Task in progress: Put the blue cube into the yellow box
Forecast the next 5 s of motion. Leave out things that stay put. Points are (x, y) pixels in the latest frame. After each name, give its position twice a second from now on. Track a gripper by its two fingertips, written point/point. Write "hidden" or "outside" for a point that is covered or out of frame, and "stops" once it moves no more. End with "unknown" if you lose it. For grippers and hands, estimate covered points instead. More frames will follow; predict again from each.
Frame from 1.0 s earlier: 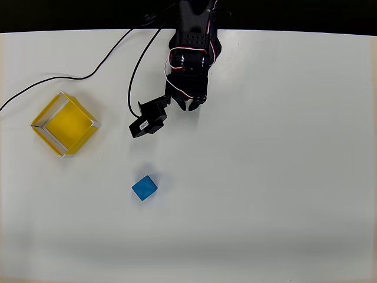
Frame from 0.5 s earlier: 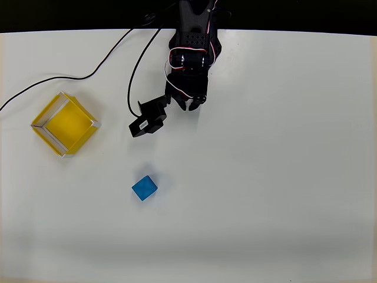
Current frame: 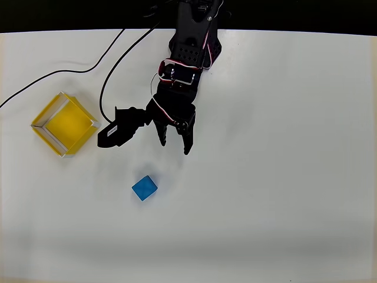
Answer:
blue cube: (144, 188) (144, 188) (144, 188) hidden hidden (144, 189) (143, 188) (140, 186) (122, 176) (83, 151) (44, 109)
gripper: (165, 146)/(182, 153) (128, 168)/(152, 195) (131, 166)/(148, 200) (124, 177)/(140, 209) (135, 184)/(154, 214) (138, 185)/(154, 209) (139, 184)/(153, 200) (140, 181)/(152, 192) (121, 186)/(135, 197) (76, 147)/(88, 160) (39, 104)/(46, 120)

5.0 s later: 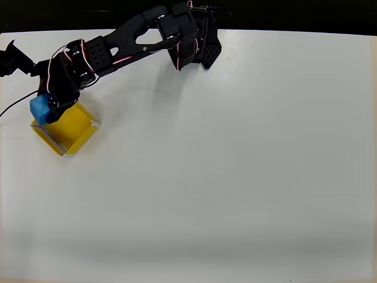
blue cube: (44, 109) (51, 115) (53, 124) (61, 133) (65, 137) stops
gripper: (39, 104)/(46, 120) (48, 110)/(54, 125) (52, 121)/(58, 135) (50, 124)/(59, 145) (46, 130)/(54, 146) (100, 152)/(101, 153) (160, 142)/(160, 142) (173, 120)/(173, 120) (179, 108)/(179, 108) (179, 108)/(179, 108) unknown

